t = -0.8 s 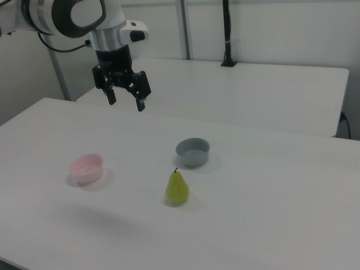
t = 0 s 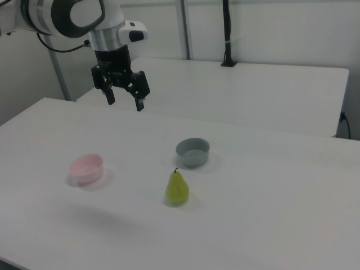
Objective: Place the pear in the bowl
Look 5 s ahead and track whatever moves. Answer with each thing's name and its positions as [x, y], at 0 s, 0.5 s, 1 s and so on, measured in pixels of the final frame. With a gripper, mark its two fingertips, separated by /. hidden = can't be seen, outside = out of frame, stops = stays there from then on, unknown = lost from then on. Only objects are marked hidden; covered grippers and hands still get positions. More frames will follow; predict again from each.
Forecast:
green pear: [177, 188] [177, 188] [177, 188] [177, 188] [177, 188] [177, 188] [177, 187] [174, 181] [166, 160] [158, 142] [149, 127]
gripper: [140, 109]/[114, 104] [143, 112]/[114, 109] [160, 119]/[130, 120] [173, 146]/[144, 145] [182, 170]/[156, 167] [187, 181]/[162, 177] [183, 185]/[168, 183] [183, 181]/[168, 179] [174, 158]/[159, 156] [165, 137]/[150, 135] [156, 124]/[141, 123]

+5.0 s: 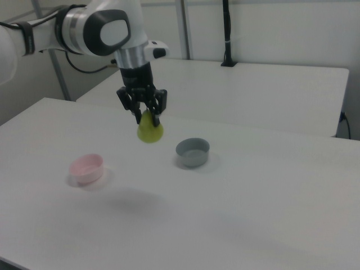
green pear: [150, 127] [111, 116] [92, 124] [86, 146] [87, 153] [88, 158] [88, 162] stops
gripper: [157, 125]/[142, 123] [117, 106]/[103, 105] [93, 123]/[79, 121] [92, 146]/[78, 144] [91, 156]/[78, 154] [94, 159]/[78, 157] [99, 147]/[77, 143] [114, 121]/[91, 116] [131, 115]/[108, 109] [149, 113]/[123, 110] [153, 107]/[126, 104]

